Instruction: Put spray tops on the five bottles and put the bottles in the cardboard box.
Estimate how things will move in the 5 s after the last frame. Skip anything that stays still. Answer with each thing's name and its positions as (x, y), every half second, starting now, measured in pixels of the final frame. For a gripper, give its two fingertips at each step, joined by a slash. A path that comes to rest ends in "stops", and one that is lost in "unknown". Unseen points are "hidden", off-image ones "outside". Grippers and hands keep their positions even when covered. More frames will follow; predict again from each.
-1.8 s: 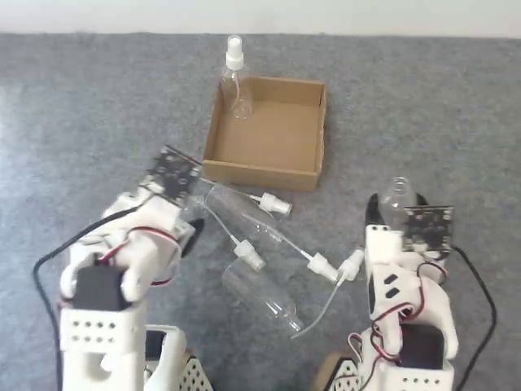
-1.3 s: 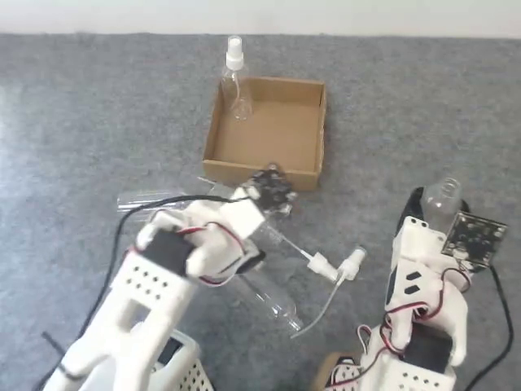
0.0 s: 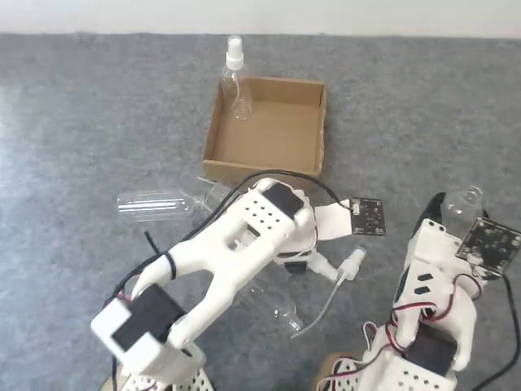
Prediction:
clear plastic bottle: (461, 215) (476, 219) (487, 222) (490, 223) stops
white spray top with tube: (309, 257) (309, 257) (309, 257) (309, 259) (308, 259) (306, 255) (304, 249) (302, 243) (301, 240) (298, 244) (298, 244)
clear plastic bottle: (159, 205) (159, 205) (159, 205) (159, 205) (158, 206) (156, 206) (151, 207) (146, 207) (141, 208) (135, 210) (135, 210)
clear plastic bottle: (243, 213) (243, 213) (243, 213) (241, 215) (239, 217) (237, 218) (234, 218) (231, 218) (228, 219) (224, 223) (224, 223)
clear plastic bottle: (261, 294) (261, 294) (261, 294) (261, 294) (260, 296) (256, 302) stops
white spray top with tube: (239, 244) (239, 244) (239, 244) (239, 245) (235, 247) (230, 250) (230, 251) (230, 252) (230, 254) stops
white spray top with tube: (341, 280) (341, 280) (341, 280) (343, 276) (344, 270) (343, 266) stops
left gripper: (298, 236)/(296, 271) (307, 245)/(303, 279) (315, 250)/(308, 284) (318, 251)/(312, 281) (318, 251)/(313, 279) (315, 250)/(310, 280) (312, 243)/(308, 270) (309, 237)/(305, 260) (305, 229)/(302, 251) (301, 220)/(298, 246) (304, 223)/(301, 249)
right gripper: (444, 192)/(484, 209) (461, 196)/(500, 216) (473, 199)/(511, 221) (476, 200)/(514, 223) stops

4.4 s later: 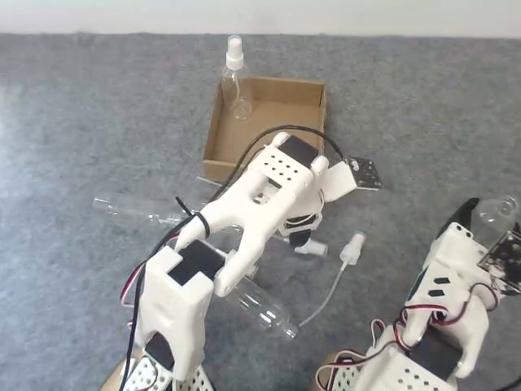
clear plastic bottle: (492, 222) (493, 221) (492, 220) (489, 219) (487, 218) (475, 214) (447, 206) (435, 203) (428, 204) (412, 201) (400, 200)
white spray top with tube: (298, 244) (298, 244) (300, 243) (301, 237) (299, 221) (295, 188) (293, 154) (291, 136) (286, 123) (261, 126) (247, 143)
clear plastic bottle: (224, 223) (224, 223) (224, 223) (223, 223) (222, 224) (220, 225) (221, 229) (231, 234) (244, 230) stops
left gripper: (300, 221)/(297, 246) (303, 221)/(300, 247) (307, 233)/(303, 258) (308, 233)/(306, 253) (308, 222)/(306, 239) (306, 187)/(309, 202) (306, 146)/(317, 160) (300, 126)/(317, 142) (288, 113)/(310, 130) (256, 119)/(282, 130) (241, 132)/(270, 142)
right gripper: (478, 198)/(516, 221) (479, 197)/(517, 221) (478, 197)/(516, 220) (474, 196)/(513, 218) (472, 195)/(511, 217) (459, 191)/(499, 210) (428, 184)/(469, 197) (416, 183)/(457, 193) (408, 184)/(449, 193) (392, 183)/(433, 189) (379, 182)/(419, 186)

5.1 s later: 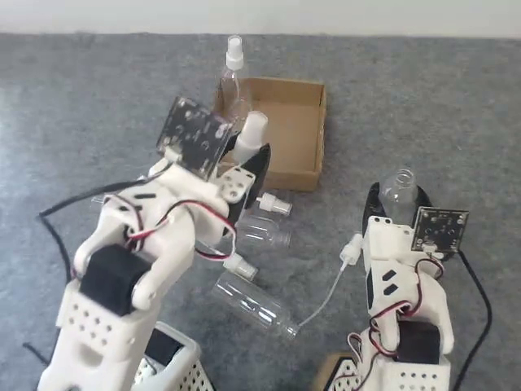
clear plastic bottle: (399, 200) (379, 200) (345, 204) (317, 216) (292, 223) (276, 234) (265, 241) (265, 242) (262, 245) stops
white spray top with tube: (246, 146) (220, 147) (207, 158) (164, 158) (151, 172) (155, 180) (159, 183) (180, 187) (190, 188) (202, 190) (218, 193)
left gripper: (239, 134)/(269, 143) (208, 136)/(240, 138) (192, 148)/(227, 150) (147, 152)/(183, 143) (130, 167)/(171, 156) (134, 177)/(177, 165) (137, 180)/(181, 169) (158, 182)/(202, 175) (169, 182)/(212, 178) (183, 183)/(223, 181) (201, 185)/(238, 186)
right gripper: (377, 182)/(418, 186) (355, 184)/(396, 182) (321, 194)/(357, 182) (291, 208)/(326, 191) (267, 218)/(299, 195) (251, 232)/(279, 204) (239, 241)/(266, 211) (239, 242)/(264, 211) (235, 246)/(259, 214) stops

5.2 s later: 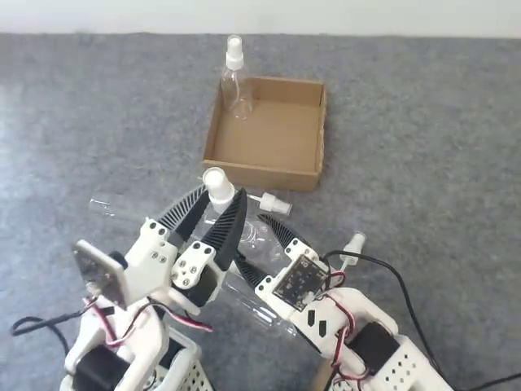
clear plastic bottle: (263, 245) (265, 240) (267, 239) (271, 236) (273, 235) stops
white spray top with tube: (224, 195) (231, 199) (241, 203) (250, 209) (256, 214) (258, 214) (260, 212) (262, 210) (262, 209) (264, 210) (267, 210)
left gripper: (208, 186)/(243, 188) (217, 187)/(250, 191) (228, 191)/(259, 197) (237, 195)/(267, 204) (243, 200)/(274, 210) (231, 196)/(265, 206) (210, 188)/(248, 196) (188, 180)/(230, 186) (189, 170)/(230, 175) (200, 172)/(240, 181) (214, 178)/(253, 190)
right gripper: (234, 248)/(258, 214) (239, 243)/(263, 208) (242, 243)/(264, 209) (243, 235)/(268, 204) (243, 230)/(271, 202) (244, 229)/(272, 201) (245, 227)/(273, 200) stops

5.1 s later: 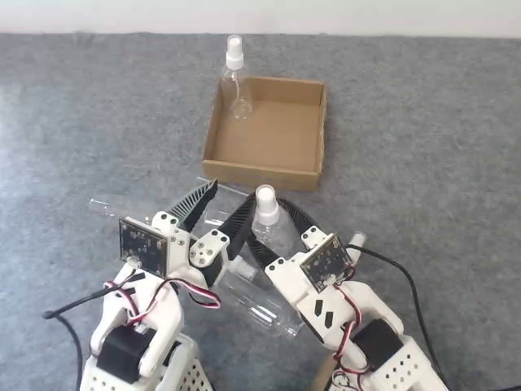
clear plastic bottle: (275, 232) (274, 232) (277, 231) (280, 229) (284, 227) (285, 227) (289, 224) (293, 222) (295, 220) (298, 204) (289, 193)
white spray top with tube: (268, 210) (265, 209) (278, 215) (283, 216) (289, 217) (290, 218) (295, 215) (298, 214) (301, 213) (306, 202) (292, 183)
left gripper: (217, 179)/(256, 192) (204, 168)/(243, 176) (230, 178)/(267, 193) (215, 173)/(250, 185) (200, 169)/(233, 176) (156, 170)/(188, 172) (136, 184)/(166, 182) (137, 192)/(165, 191) stops
right gripper: (246, 225)/(275, 199) (246, 225)/(275, 199) (247, 225)/(277, 198) (253, 222)/(283, 197) (258, 220)/(289, 196) (260, 220)/(290, 198) (266, 217)/(296, 197) (269, 215)/(300, 196) (272, 215)/(303, 195) (272, 199)/(305, 178) (263, 186)/(297, 165)

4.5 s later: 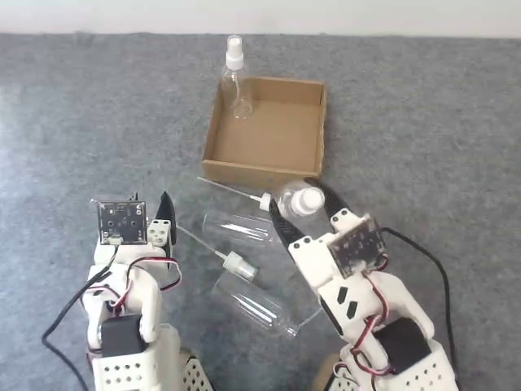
clear plastic bottle: (298, 204) (289, 193) (278, 177) (266, 161) (255, 146) (243, 131) (233, 116) (225, 105) (226, 98) (232, 98) (235, 103)
white spray top with tube: (306, 202) (292, 183) (278, 163) (264, 144) (251, 127) (238, 111) (226, 95) (217, 84) (218, 76) (226, 75) (230, 80)
right gripper: (272, 199)/(305, 178) (263, 186)/(297, 165) (253, 170)/(287, 149) (243, 156)/(278, 136) (234, 144)/(269, 125) (225, 131)/(259, 112) (215, 119)/(250, 100) (208, 106)/(242, 89) (208, 97)/(242, 81) (214, 93)/(249, 81) (217, 98)/(253, 86)

